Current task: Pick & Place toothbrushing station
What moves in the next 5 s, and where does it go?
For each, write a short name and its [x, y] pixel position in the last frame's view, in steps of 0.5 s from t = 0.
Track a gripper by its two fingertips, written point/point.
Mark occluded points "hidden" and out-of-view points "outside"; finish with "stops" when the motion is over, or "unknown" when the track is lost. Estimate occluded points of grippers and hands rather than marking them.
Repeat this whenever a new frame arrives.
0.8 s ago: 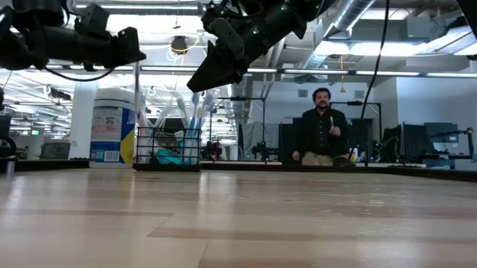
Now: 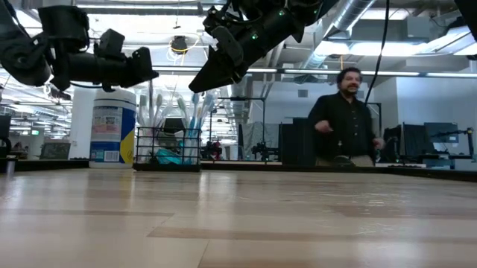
wrapped white toothbrush: [151, 100] [151, 111] [151, 119] [150, 125] stops
robot's left gripper: [157, 74]/[157, 73] [159, 83]/[159, 83] [159, 94]/[159, 94] [158, 104]/[158, 104] [156, 110]/[157, 110] [155, 106]/[159, 105] [152, 97]/[162, 94] [149, 66]/[159, 61] [149, 57]/[154, 49] [145, 60]/[141, 50] [116, 42]/[106, 29]
robot's right gripper: [190, 88]/[193, 90] [192, 91]/[195, 93] [194, 92]/[196, 95] [193, 92]/[196, 95] [194, 93]/[196, 95] [194, 93]/[196, 95] [194, 93]/[197, 96] [201, 74]/[203, 77] [257, 51]/[256, 54] [332, 18]/[330, 22] [401, 3]/[395, 9]

